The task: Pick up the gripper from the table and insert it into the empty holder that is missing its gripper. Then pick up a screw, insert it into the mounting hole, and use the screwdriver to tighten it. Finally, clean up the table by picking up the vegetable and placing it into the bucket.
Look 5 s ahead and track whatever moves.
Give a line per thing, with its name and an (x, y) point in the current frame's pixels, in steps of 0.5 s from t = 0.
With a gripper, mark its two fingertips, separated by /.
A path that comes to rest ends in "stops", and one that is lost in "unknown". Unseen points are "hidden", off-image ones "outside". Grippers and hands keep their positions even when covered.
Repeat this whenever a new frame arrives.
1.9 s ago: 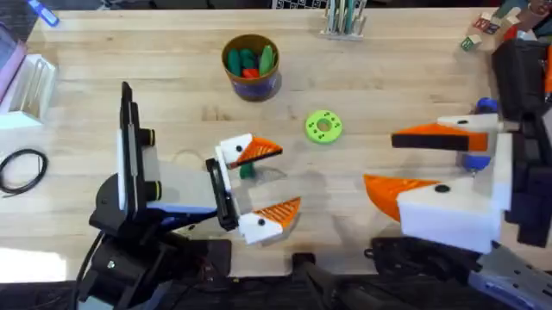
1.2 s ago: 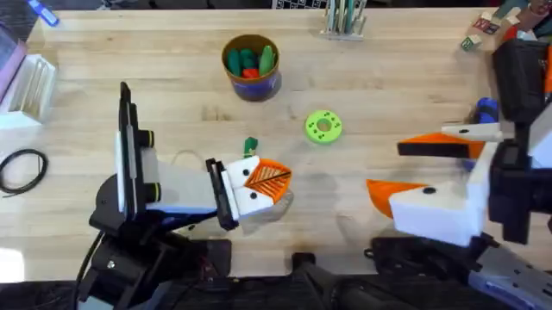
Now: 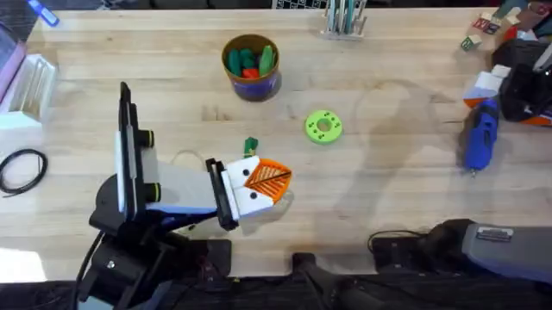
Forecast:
blue electric screwdriver: (481, 134) (481, 134) (479, 134) (479, 127) (484, 73) (431, 62) (348, 67) (270, 80) (239, 92) stops
right gripper: (521, 122)/(466, 103) (509, 128)/(460, 110) (495, 128)/(461, 117) (497, 119)/(472, 109) (505, 48)/(483, 39) (448, 26)/(430, 31) (356, 31)/(338, 46) (269, 53)/(250, 71) (233, 71)/(216, 90) stops

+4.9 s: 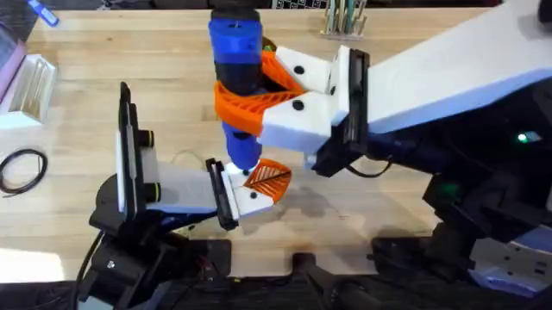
blue electric screwdriver: (239, 93) (239, 94) (238, 94) (247, 85) (286, 47) (324, 63) (361, 78) stops
left gripper: (291, 172)/(292, 174) (291, 172)/(292, 174) (291, 172)/(292, 174) (291, 172)/(292, 174) (291, 172)/(292, 174) (291, 172)/(292, 174) (291, 172)/(292, 174) (290, 170)/(292, 175) (283, 152)/(300, 194) (249, 120)/(284, 151) (210, 119)/(258, 124)
right gripper: (233, 72)/(216, 91) (233, 73)/(215, 92) (232, 73)/(215, 92) (241, 62)/(223, 81) (280, 23)/(262, 41) (323, 49)/(314, 65) (363, 68)/(365, 87) (360, 64)/(353, 105) (382, 44)/(349, 95) (396, 48)/(349, 89) (399, 47)/(348, 84)

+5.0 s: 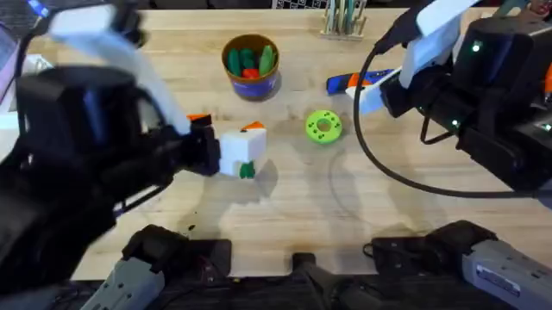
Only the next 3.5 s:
green toy vegetable: (249, 158) (249, 158) (249, 158) (249, 158) (254, 116) (257, 75) (257, 55) (254, 59)
left gripper: (210, 117)/(258, 122) (217, 139)/(261, 141) (233, 149)/(263, 151) (241, 151)/(257, 152) (247, 107)/(261, 109) (251, 66)/(265, 68) (245, 46)/(270, 48) (233, 48)/(279, 51)

